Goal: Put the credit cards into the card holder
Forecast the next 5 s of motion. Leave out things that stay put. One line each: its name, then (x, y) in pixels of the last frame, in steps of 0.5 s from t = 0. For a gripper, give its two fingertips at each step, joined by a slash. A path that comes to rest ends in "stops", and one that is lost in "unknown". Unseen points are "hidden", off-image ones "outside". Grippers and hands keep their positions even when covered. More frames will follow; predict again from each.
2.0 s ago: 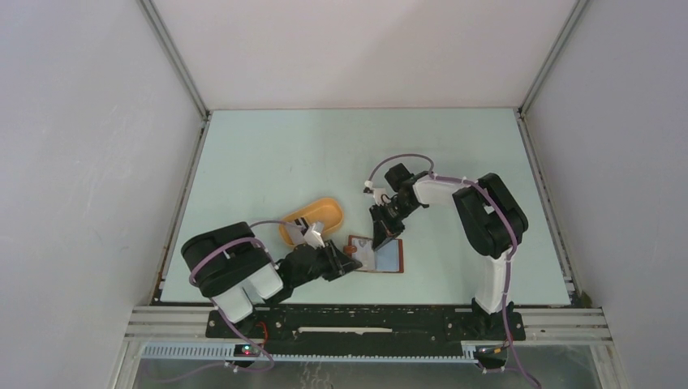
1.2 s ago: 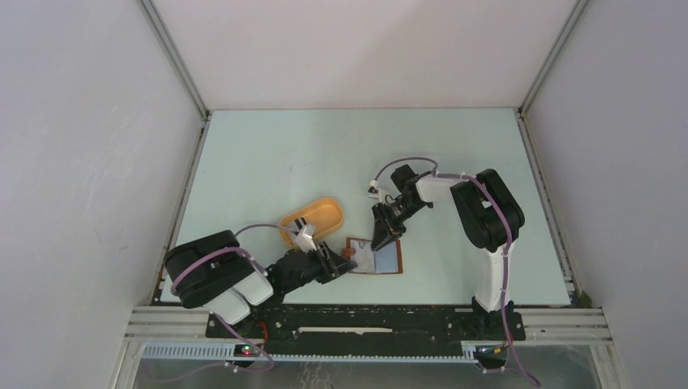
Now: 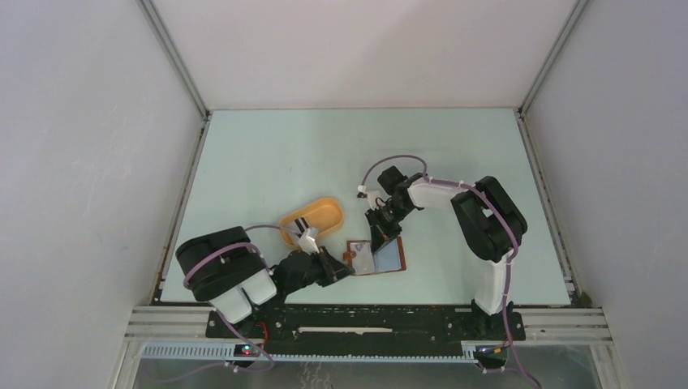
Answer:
robot's left gripper: (354, 269)/(354, 269) (356, 271)/(358, 270) (356, 260)/(360, 259) (318, 240)/(336, 242) (276, 220)/(302, 217) (273, 234)/(287, 226) (279, 236)/(287, 231) stops
robot's right gripper: (372, 253)/(372, 253) (375, 249)/(375, 249) (386, 218)/(388, 215) (385, 204)/(391, 189) (339, 203)/(344, 194) (299, 216)/(309, 213) (295, 221)/(308, 217) (295, 230)/(307, 226) (294, 230)/(306, 228) stops

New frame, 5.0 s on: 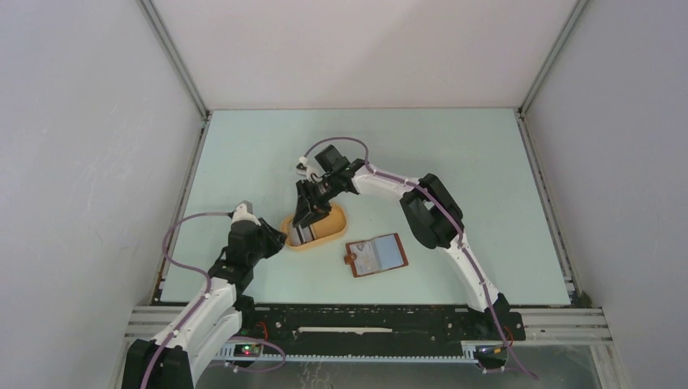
white card with black stripe: (302, 232) (306, 232) (306, 232) (306, 232) (306, 232) (306, 231) (304, 230) (305, 230) (306, 228) (308, 225) (316, 220)
robot's left gripper: (283, 237)/(285, 236) (286, 237)/(288, 236) (286, 237)/(288, 236) (286, 237)/(288, 236) (287, 236)/(288, 235) (287, 235)/(288, 234) (286, 235)/(288, 234) (286, 236)/(288, 235) (286, 236)/(288, 235) (286, 234)/(289, 233) (284, 230)/(294, 225)
robot's right gripper: (294, 227)/(301, 228) (292, 235)/(301, 235) (295, 235)/(304, 236) (296, 234)/(304, 234) (299, 232)/(306, 233) (301, 230)/(307, 230) (306, 227)/(309, 228) (309, 227)/(309, 227) (311, 226)/(311, 226) (317, 221)/(317, 221) (325, 212)/(325, 212)

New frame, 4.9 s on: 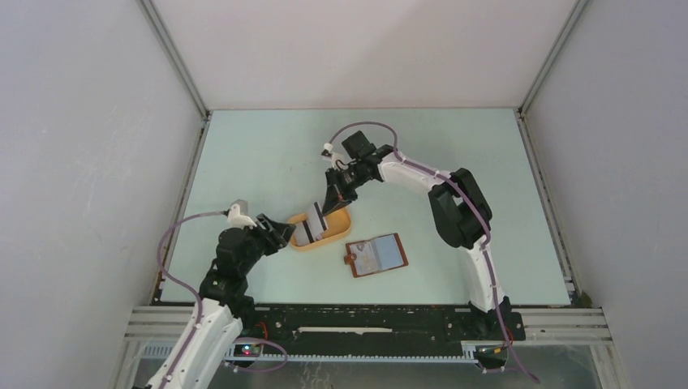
white card with black stripe: (315, 220) (321, 216) (323, 216) (322, 222) (338, 238) (355, 252) (367, 260) stops
robot's left gripper: (284, 231)/(293, 226) (296, 223)/(307, 220) (309, 218)/(314, 216) (317, 217)/(317, 217) (330, 228)/(330, 228) (355, 252)/(355, 252) (370, 256)/(370, 256) stops
robot's right gripper: (324, 213)/(324, 213) (333, 212)/(333, 212) (332, 211)/(332, 211) (328, 217)/(328, 217) (353, 213)/(356, 207) (390, 220)/(395, 214) (395, 229)/(400, 224) (395, 237)/(399, 234) (394, 249)/(394, 248) stops

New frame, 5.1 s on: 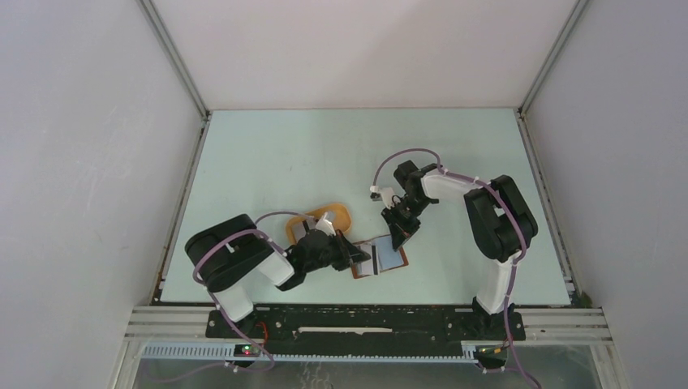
robot's right gripper: (394, 249)/(395, 249) (394, 250)/(394, 250) (394, 250)/(394, 250) (394, 250)/(394, 250) (393, 251)/(394, 250) (385, 243)/(387, 240) (378, 269)/(376, 264) (359, 270)/(359, 270) (358, 263)/(358, 263) (368, 261)/(368, 261) (381, 256)/(381, 256)

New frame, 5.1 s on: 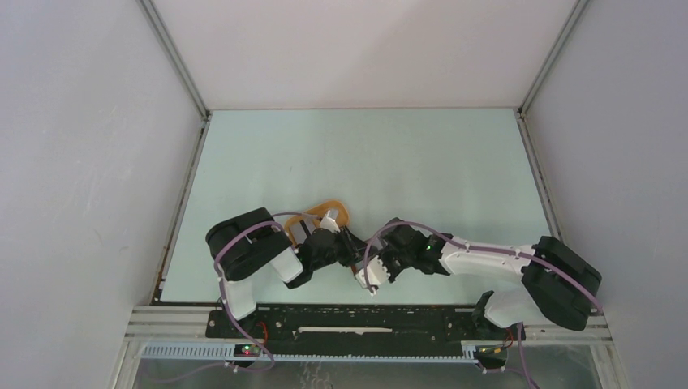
robot's left gripper: (374, 251)/(376, 249) (370, 251)/(372, 249) (369, 250)/(369, 250) (367, 250)/(367, 250) (368, 250)/(368, 250) (367, 249)/(367, 249) (354, 235)/(356, 235) (324, 236)/(342, 241) (326, 257)/(343, 259) (332, 258)/(355, 259) (345, 259)/(367, 259)
robot's right gripper: (382, 255)/(382, 255) (382, 260)/(382, 260) (371, 265)/(371, 265) (369, 260)/(369, 260) (374, 252)/(374, 252) (382, 229)/(382, 229) (397, 214)/(401, 202) (394, 227)/(398, 220) (397, 237)/(403, 233) (397, 243)/(405, 242) (397, 244)/(404, 243)

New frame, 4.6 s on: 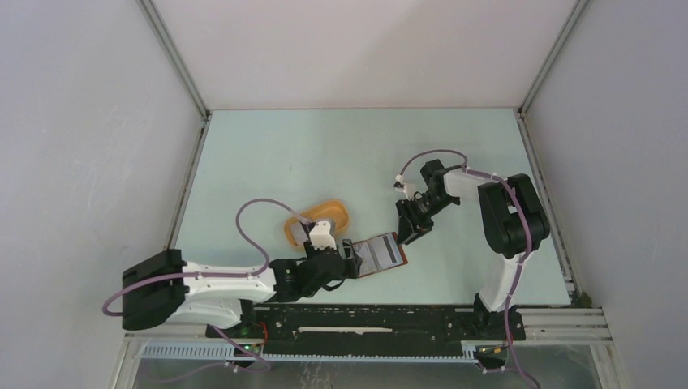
robot's left gripper: (336, 259)/(359, 259) (345, 260)/(365, 260) (340, 258)/(357, 259) (340, 256)/(353, 257) (342, 256)/(351, 257) (347, 253)/(347, 253) (361, 242)/(361, 242) (387, 241)/(388, 241) (401, 250)/(402, 250) (398, 236)/(410, 238) (349, 251)/(362, 253)
robot's right gripper: (397, 244)/(405, 243) (397, 244)/(404, 243) (396, 244)/(403, 243) (396, 244)/(403, 244) (395, 244)/(402, 244) (394, 245)/(401, 245) (389, 247)/(395, 248) (390, 240)/(395, 243) (402, 228)/(407, 232) (403, 226)/(407, 230) (394, 231)/(395, 231)

